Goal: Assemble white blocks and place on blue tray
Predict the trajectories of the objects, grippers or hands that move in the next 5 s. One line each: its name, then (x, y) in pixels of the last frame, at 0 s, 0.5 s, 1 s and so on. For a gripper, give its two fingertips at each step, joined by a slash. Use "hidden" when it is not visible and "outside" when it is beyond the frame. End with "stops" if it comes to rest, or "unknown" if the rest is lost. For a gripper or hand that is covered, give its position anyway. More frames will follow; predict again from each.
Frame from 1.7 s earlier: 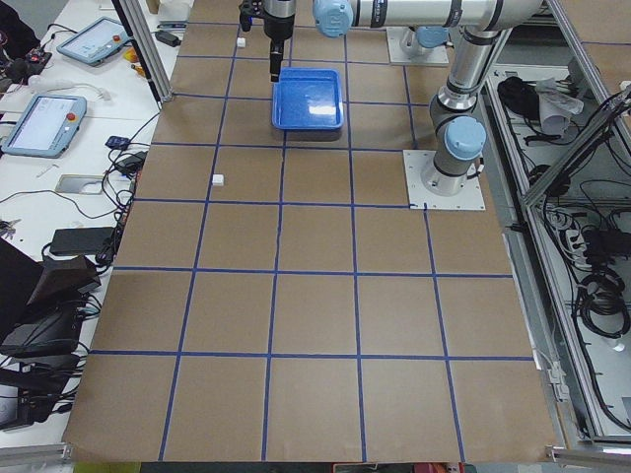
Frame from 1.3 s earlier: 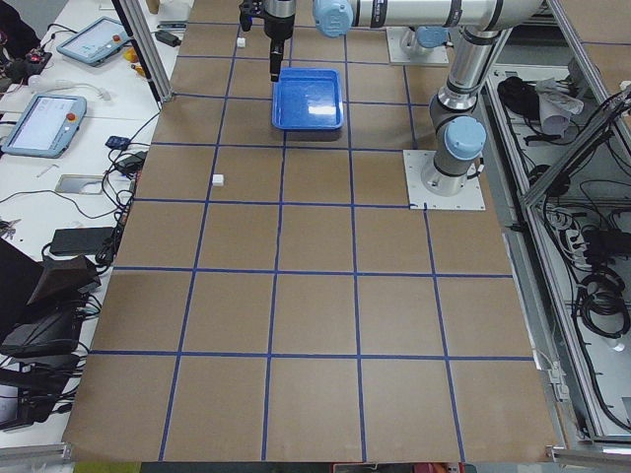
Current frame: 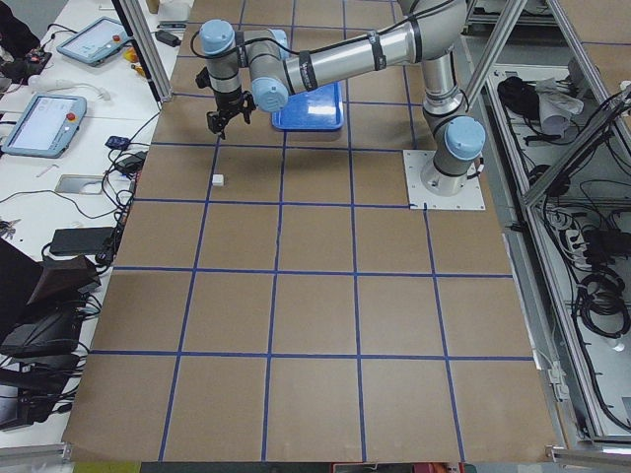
white block: (218, 179) (218, 179) (218, 179) (218, 179) (218, 179) (218, 179) (218, 179) (231, 156) (244, 131) (270, 103) (292, 90)
robot's left gripper: (226, 137)/(248, 123) (209, 162)/(235, 154) (200, 171)/(226, 170) (204, 176)/(230, 175) (210, 183)/(234, 181) (212, 182)/(233, 180) (216, 181)/(226, 181) (214, 167)/(223, 166) (241, 131)/(250, 131) (273, 98)/(282, 97) (290, 94)/(299, 93)
robot's right gripper: outside outside (278, 9)/(261, 4) (264, 17)/(247, 12) (257, 25)/(240, 22) (253, 29)/(236, 28) (248, 30)/(230, 30) (249, 35)/(230, 35) (250, 40)/(232, 40) (251, 41)/(234, 42) (248, 43)/(238, 43)

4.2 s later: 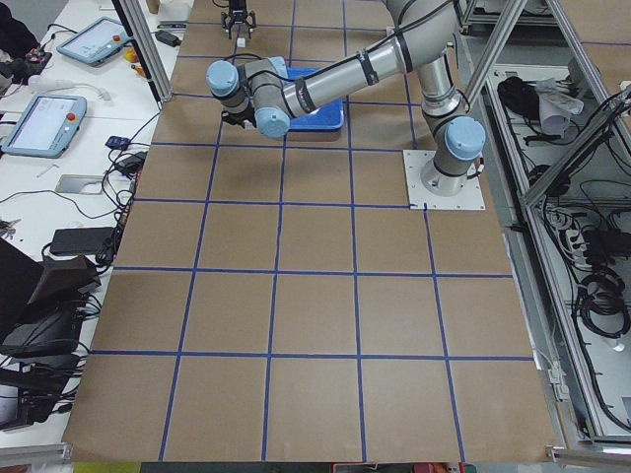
white block: (248, 123) (281, 93) (296, 92) (301, 96) (306, 100) (306, 102) (304, 103) (302, 104) hidden hidden hidden
white block: (241, 42) (241, 42) (241, 42) (241, 36) (241, 30) (255, 31) (273, 34) (292, 37) (303, 46) (308, 54) (310, 61)
robot's left gripper: (253, 120)/(262, 119) (280, 93)/(289, 93) (293, 95)/(302, 95) (302, 102)/(310, 102) (304, 105)/(313, 105) (305, 107)/(314, 107) (300, 107)/(318, 107) (295, 106)/(315, 107) (301, 110)/(306, 110) (306, 112)/(306, 112) (308, 111)/(308, 111)
robot's right gripper: (251, 40)/(233, 41) (251, 42)/(235, 42) (247, 43)/(239, 43) (245, 39)/(237, 40) (243, 30)/(235, 31) (258, 29)/(250, 29) (280, 35)/(272, 35) (297, 50)/(289, 49) (308, 65)/(299, 64) (314, 74)/(306, 74) (314, 79)/(305, 78)

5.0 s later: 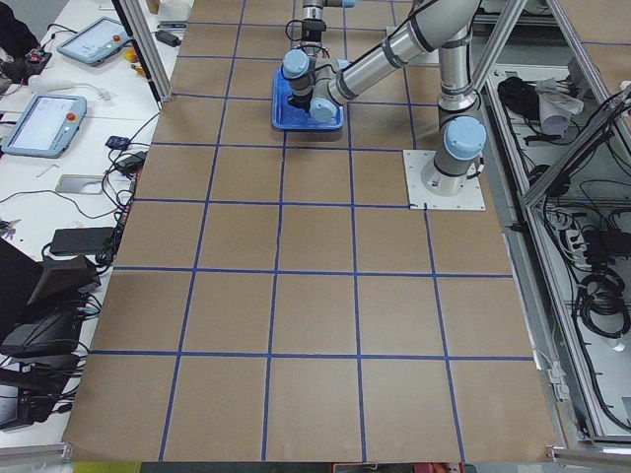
robot's right gripper: (313, 79)/(305, 78) (310, 88)/(301, 87) (310, 92)/(302, 91) (312, 96)/(303, 95) (313, 98)/(305, 98) (314, 99)/(305, 98) stops

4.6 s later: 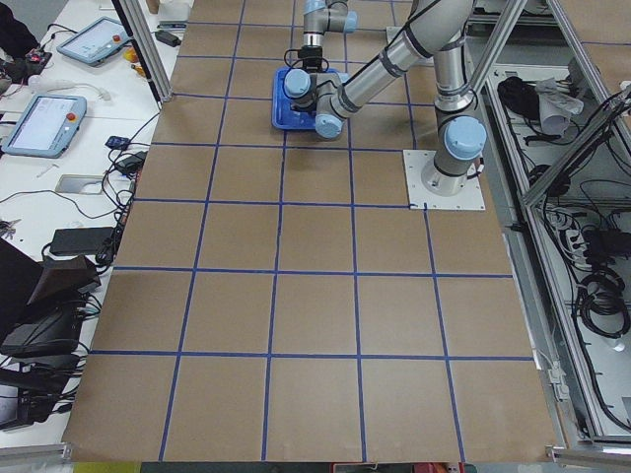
robot's right gripper: (316, 101)/(307, 101) (318, 101)/(308, 100) (316, 96)/(305, 95) (313, 89)/(302, 87) (304, 78)/(294, 75) (291, 56)/(285, 52) (293, 32)/(289, 28) (296, 15)/(294, 11) (304, 4)/outside outside outside

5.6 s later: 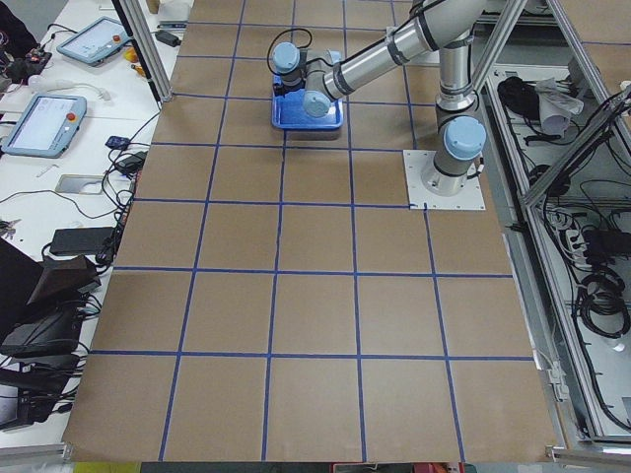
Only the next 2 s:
robot's left gripper: (285, 95)/(307, 88) (269, 69)/(292, 57) (269, 57)/(285, 38) (290, 70)/(298, 49) (298, 77)/(301, 58)

